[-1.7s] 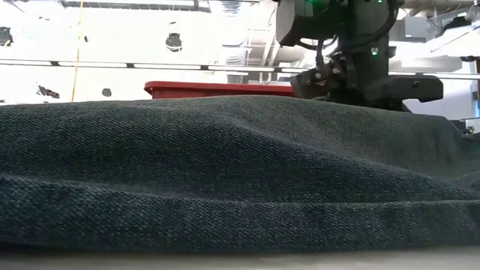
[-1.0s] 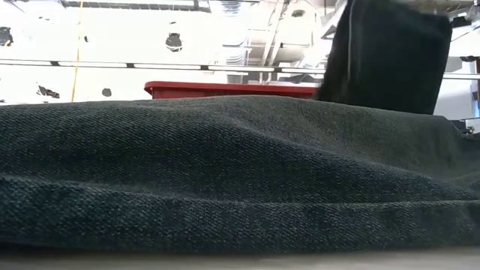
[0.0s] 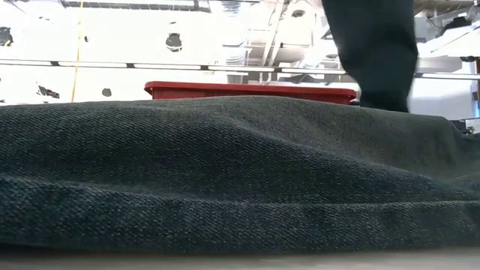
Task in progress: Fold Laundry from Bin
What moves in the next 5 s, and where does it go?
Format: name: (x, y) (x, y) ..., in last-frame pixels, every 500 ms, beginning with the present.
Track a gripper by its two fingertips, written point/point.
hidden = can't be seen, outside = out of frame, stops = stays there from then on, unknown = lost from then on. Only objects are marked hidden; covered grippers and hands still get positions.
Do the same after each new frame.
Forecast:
dark blue denim jeans: (255, 157) (251, 163) (246, 169) stops
robot's right gripper: outside (377, 18)/(379, 19) (381, 55)/(392, 55) (343, 68)/(351, 70) (310, 107)/(302, 105) (328, 147)/(315, 145) (341, 151)/(341, 151) (293, 104)/(284, 104) (304, 134)/(287, 135) (326, 141)/(310, 147) (333, 157)/(317, 160)

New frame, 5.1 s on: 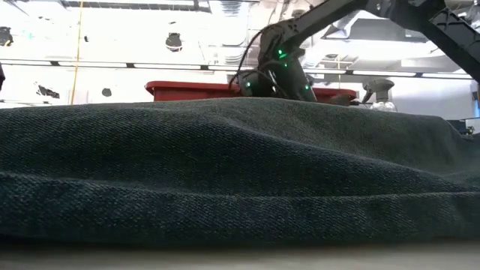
robot's left gripper: outside outside (114, 64)/(119, 54) (211, 25)/(215, 9) (287, 56)/(293, 53) (301, 78)/(307, 76) (323, 15)/(323, 14) (349, 31)/(349, 31) (354, 26)/(354, 26) (349, 31)/(349, 31) (371, 6)/(371, 6)
robot's right gripper: (329, 153)/(320, 154) (314, 99)/(314, 99) (328, 48)/(328, 48) (330, 42)/(330, 43) (332, 39)/(331, 39) (332, 37)/(332, 38) (330, 51)/(330, 51) (343, 50)/(343, 50) (358, 17)/(360, 26) outside/(371, 2) outside

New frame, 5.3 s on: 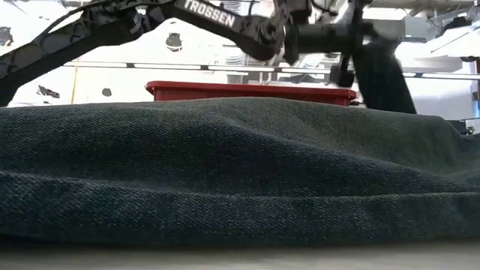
dark blue denim jeans: (250, 165) (249, 166) (248, 167) (248, 167) (249, 167) (250, 167) (250, 167) (247, 169) (241, 172) (237, 174) (234, 173)
robot's left gripper: (385, 38)/(385, 38) (378, 60)/(380, 53) (376, 66)/(379, 55) (394, 59)/(396, 47) (400, 58)/(402, 46) (400, 55)/(401, 42) (365, 91)/(365, 79) (338, 173)/(341, 171) (334, 174)/(337, 173) (311, 178)/(312, 176) (292, 106)/(293, 103)
robot's right gripper: outside outside/(398, 12) (391, 47)/(405, 58) (387, 82)/(405, 86) (408, 88)/(408, 88) (421, 72)/(422, 72) (428, 70)/(428, 70) (438, 37)/(438, 37) (376, 75)/(377, 77) (372, 105)/(366, 107) (364, 64)/(365, 74)

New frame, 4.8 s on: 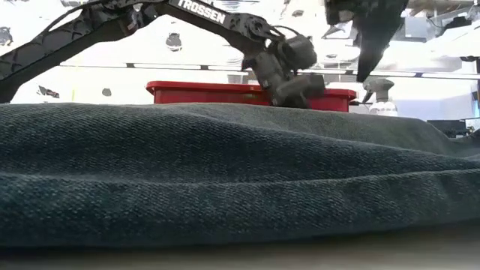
dark blue denim jeans: (234, 173) (234, 173) (234, 173) (234, 173) (240, 165) (241, 166) (241, 166) (248, 164) (255, 163) (259, 162) (259, 163)
robot's left gripper: (308, 144)/(308, 143) (235, 67)/(235, 67) (134, 126)/(134, 126) (103, 167)/(103, 167) (121, 175)/(121, 175) (121, 175)/(121, 175) (123, 175)/(123, 175) (128, 174)/(128, 174) (119, 175)/(119, 175) stops
robot's right gripper: (358, 81)/(358, 87) (386, 53)/(387, 63) (382, 47)/(386, 56) (355, 74)/(359, 77) (339, 133)/(347, 126) (338, 170)/(345, 159) (351, 169)/(357, 160) (364, 141)/(364, 141) (474, 78)/(474, 79) outside (387, 107)/(387, 107)

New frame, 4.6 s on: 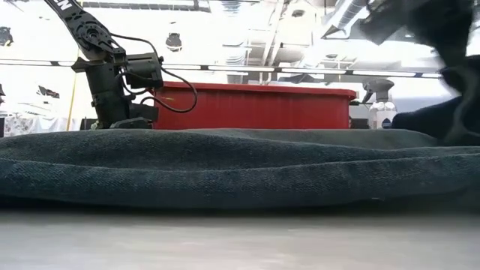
robot's right gripper: (461, 87)/(461, 87) (385, 110)/(385, 110) outside (422, 56)/(422, 79) (461, 70)/outside (473, 121)/outside (464, 151)/outside (451, 86)/(452, 86) (418, 102)/(419, 102) (429, 107)/(431, 106) (416, 112)/(419, 112)

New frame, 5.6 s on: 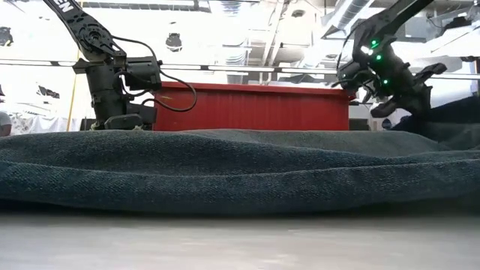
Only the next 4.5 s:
dark blue denim jeans: (253, 167) (253, 167) (243, 170) stops
robot's right gripper: (427, 125)/(430, 123) (418, 124)/(425, 119) (392, 121)/(414, 114) (428, 159)/(447, 147) (457, 186)/outside (465, 173)/(466, 173) (457, 175)/(466, 165) outside outside (402, 155)/(411, 151)

